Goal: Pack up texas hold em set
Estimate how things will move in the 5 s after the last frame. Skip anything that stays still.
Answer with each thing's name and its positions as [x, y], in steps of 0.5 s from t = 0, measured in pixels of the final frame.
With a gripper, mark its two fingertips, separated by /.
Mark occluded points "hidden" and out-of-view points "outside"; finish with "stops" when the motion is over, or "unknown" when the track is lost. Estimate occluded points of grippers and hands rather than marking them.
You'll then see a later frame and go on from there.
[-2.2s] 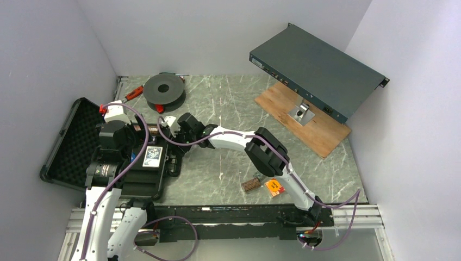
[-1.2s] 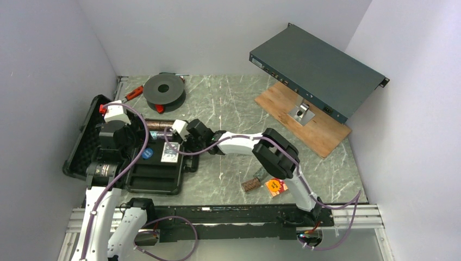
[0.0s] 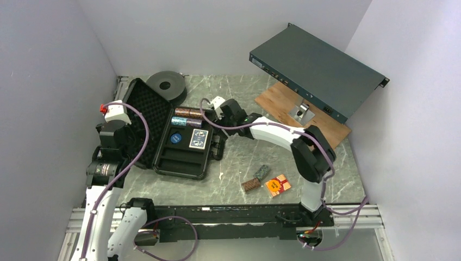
green poker chip stack: [262, 172] [262, 172] [262, 172] [262, 172] [262, 172] [235, 168] [210, 173] [210, 173] [210, 173] [211, 173] [216, 172]
robot's right gripper: [222, 133]/[234, 122] [232, 134]/[251, 127] [248, 143]/[268, 147] [257, 158]/[273, 166] [258, 167]/[270, 172] [256, 157]/[257, 157] [242, 148]/[254, 145] [222, 154]/[236, 155] [212, 166]/[224, 169] [207, 170]/[219, 172] [212, 173]/[222, 173]

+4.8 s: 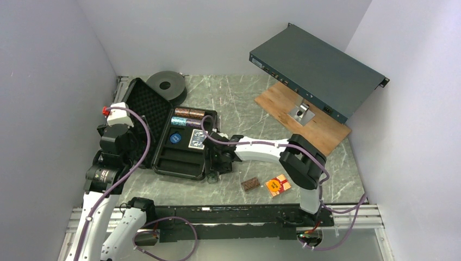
green poker chip stack: [212, 174] [223, 169] hidden hidden hidden hidden hidden hidden [168, 163] stops
robot's left gripper: [123, 134]/[148, 128] [123, 134]/[148, 128] [121, 134]/[146, 128] [96, 147]/[118, 130] [90, 152]/[108, 130] stops
robot's right gripper: [207, 173]/[220, 173] [221, 171]/[229, 169] [222, 156]/[229, 151] [196, 143]/[201, 136] [176, 151]/[179, 144] [164, 163]/[166, 155] [167, 166]/[169, 158] [169, 167]/[171, 159] [166, 168]/[170, 154] [172, 163]/[176, 153] [183, 165]/[183, 164]

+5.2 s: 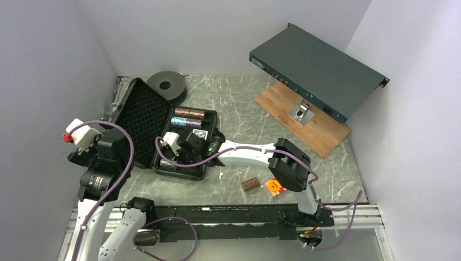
robot's left gripper: [89, 151]/[108, 129] [89, 151]/[108, 129] [89, 151]/[108, 129] [89, 151]/[108, 129] [89, 151]/[108, 129] [90, 149]/[111, 129] [100, 140]/[125, 126] [105, 136]/[131, 125] [108, 134]/[135, 125] stops
robot's right gripper: [182, 165]/[182, 165] [177, 165]/[177, 165] [174, 165]/[174, 165] [173, 165]/[173, 165] [172, 166]/[176, 160] [170, 147]/[184, 132] [199, 151]/[217, 139] [235, 160]/[256, 159] [241, 177]/[260, 170] [242, 184]/[261, 176] [242, 186]/[259, 179]

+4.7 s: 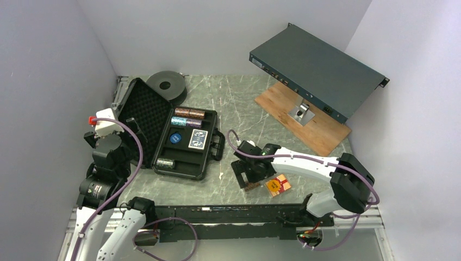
brown poker chip stack: [251, 185] [251, 185] [251, 185] [243, 182] [230, 177] [219, 170] [210, 166] [199, 160] [192, 158] stops
robot's right gripper: [243, 185]/[262, 178] [243, 186]/[258, 180] [243, 186]/[257, 180] [236, 182]/[250, 176] [225, 180]/[238, 175] [215, 175]/[228, 169] [203, 165]/[215, 161] [192, 159]/[205, 158] [184, 157]/[198, 157] stops

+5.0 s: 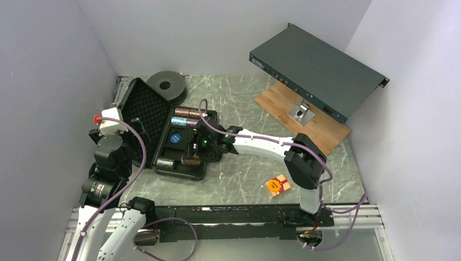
brown poker chip stack: [191, 161] [187, 167] [185, 167] stops
robot's right gripper: [184, 158]/[198, 161] [181, 165]/[195, 167] [177, 162]/[197, 164] [181, 161]/[198, 160] [197, 167]/[201, 165] [196, 168]/[197, 168] [193, 169]/[194, 169] [190, 170]/[191, 170] [188, 171]/[189, 170] [188, 170]/[190, 170] [188, 158]/[197, 154]

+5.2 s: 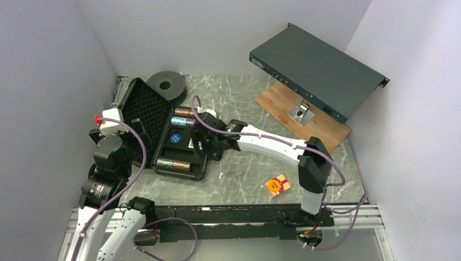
red and cream card deck: [278, 185] [278, 185] [278, 185] [278, 185] [272, 179] [263, 170] [248, 158] stops
orange big blind button: [274, 186] [274, 186] [274, 186] [274, 186] [268, 180] [260, 171] [247, 160] stops
robot's right gripper: [196, 153]/[212, 149] [245, 152]/[265, 160] [267, 165]/[284, 179] [270, 174]/[287, 188] [269, 177]/[286, 189] [255, 167]/[272, 170] [235, 151]/[254, 148] [237, 151]/[254, 147] [239, 155]/[252, 153] [239, 156]/[253, 154] [240, 159]/[254, 157]

